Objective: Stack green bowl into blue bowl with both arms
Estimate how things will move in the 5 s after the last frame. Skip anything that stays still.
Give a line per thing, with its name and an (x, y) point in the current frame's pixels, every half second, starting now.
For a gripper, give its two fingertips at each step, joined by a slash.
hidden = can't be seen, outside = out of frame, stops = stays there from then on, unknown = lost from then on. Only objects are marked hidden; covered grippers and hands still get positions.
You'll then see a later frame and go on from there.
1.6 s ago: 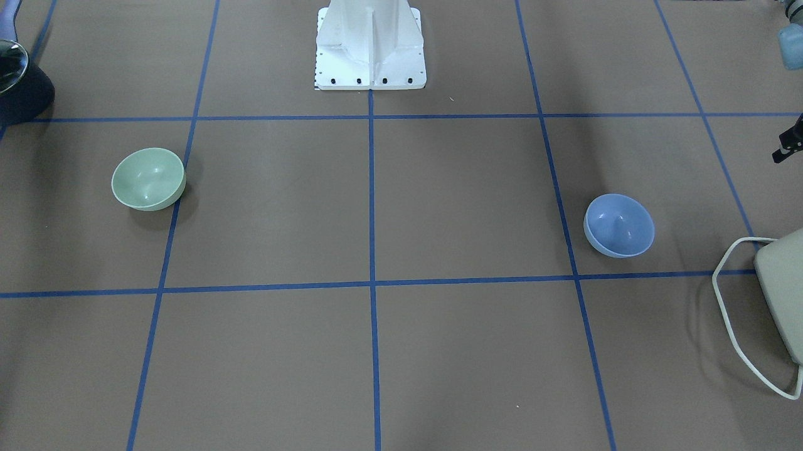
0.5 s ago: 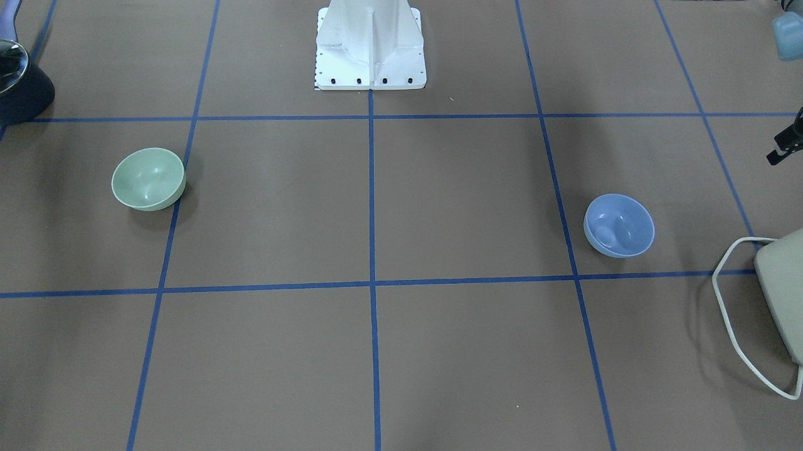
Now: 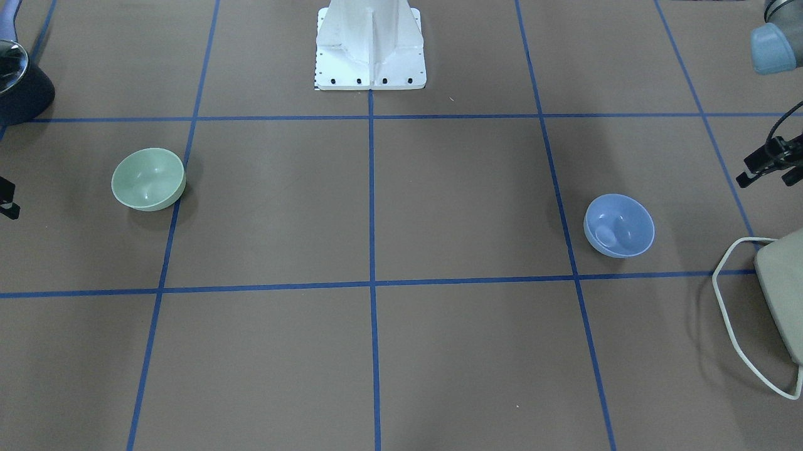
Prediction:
blue bowl: (619, 225) (619, 225) (619, 225) (619, 225) (619, 225) (618, 226) (608, 226) (599, 226) (584, 226) (512, 213) (440, 200)
robot's left gripper: (783, 183)/(740, 184) (721, 198)/(680, 199) (709, 217)/(669, 217) (677, 225)/(639, 225) (666, 232)/(630, 231) (648, 232)/(626, 231) (641, 232)/(631, 232) (635, 231)/(633, 231) (611, 226)/(609, 226) (542, 215)/(540, 215) (462, 192)/(460, 192)
robot's right gripper: (16, 214)/outside (37, 209)/outside (58, 196)/(6, 212) (85, 184)/(39, 200) (98, 180)/(53, 197) (99, 180)/(55, 197) (100, 180)/(55, 197) (100, 180)/(55, 197) (101, 180)/(57, 197) (110, 178)/(67, 195) (122, 181)/(81, 200)

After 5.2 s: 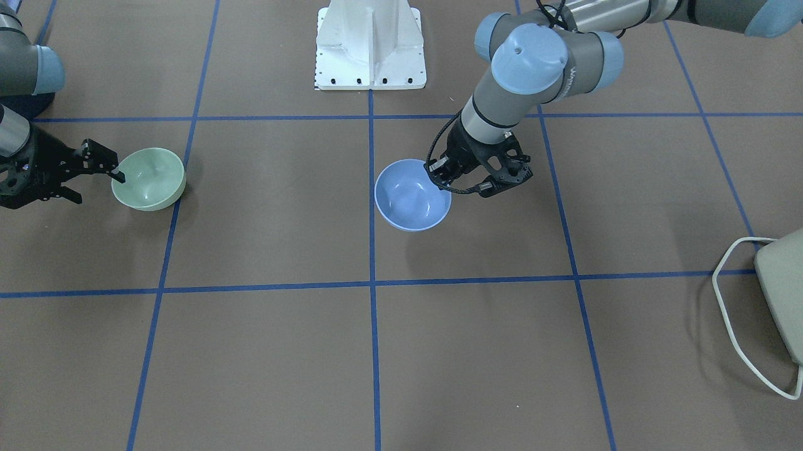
blue bowl: (413, 195) (396, 199) (380, 203) (372, 206) stops
robot's left gripper: (443, 185)/(441, 186) (406, 179)/(404, 180) (401, 191)/(399, 192) (401, 196)/(400, 197) (399, 199)/(397, 199) (410, 195)/(387, 201) (420, 189)/(390, 195) (450, 192)/(419, 197) (485, 193)/(455, 196) (524, 198)/(494, 200) (527, 199)/(497, 202)
robot's right gripper: (123, 181)/(83, 200) (126, 181)/(85, 200) (127, 181)/(87, 200) (131, 183)/(91, 202) (132, 183)/(92, 202) (132, 183)/(92, 203) (134, 183)/(97, 201) (135, 185)/(103, 201) (132, 192)/(114, 201) (129, 196)/(120, 200) (128, 197)/(126, 198)

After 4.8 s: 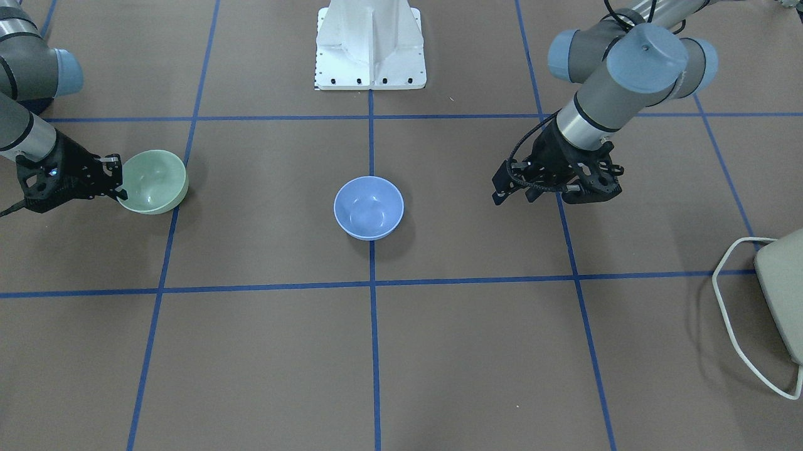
green bowl: (152, 182) (168, 184) (184, 186) (217, 191) (260, 191) (305, 189) (350, 187) (366, 191) (372, 198) stops
robot's left gripper: (527, 199)/(496, 201) (530, 201)/(499, 203) (542, 202)/(511, 204) (568, 203)/(536, 203) (589, 201)/(557, 199) (603, 200)/(571, 198) stops
robot's right gripper: (125, 198)/(123, 199) (133, 196)/(131, 197) (154, 203)/(152, 204) (187, 210)/(185, 211) (241, 210)/(238, 210) (307, 197)/(304, 198) (329, 200)/(326, 201) (333, 203)/(331, 204) (340, 212)/(338, 213) stops

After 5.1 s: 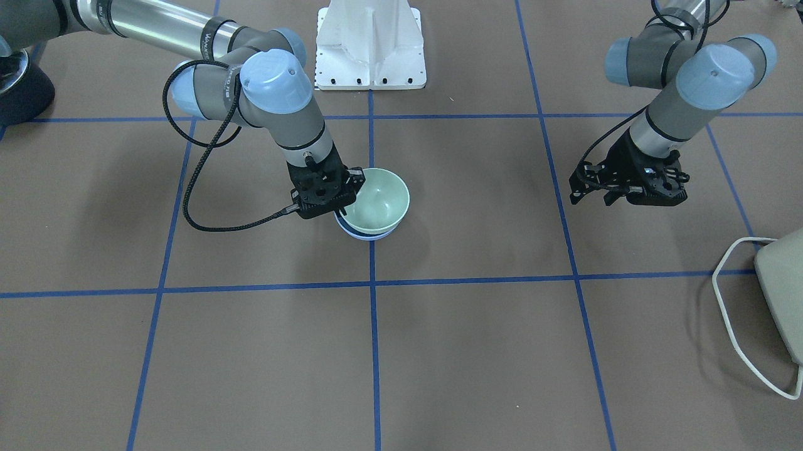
robot's left gripper: (604, 202)/(573, 201) (604, 202)/(572, 201) (603, 203)/(572, 201) (607, 206)/(575, 205) (608, 206)/(576, 205) (610, 207)/(578, 205) (633, 205)/(597, 203) (716, 200)/(673, 194) (760, 193)/(714, 187) (776, 188)/(734, 184) (779, 186)/(739, 183)
robot's right gripper: (343, 215)/(341, 215) (342, 216)/(339, 217) (342, 216)/(338, 217) (352, 214)/(326, 222) (358, 207)/(315, 222) (320, 204)/(271, 220) (252, 210)/(199, 225) (143, 225)/(88, 236) (72, 224)/(16, 230) (26, 218)/outside outside

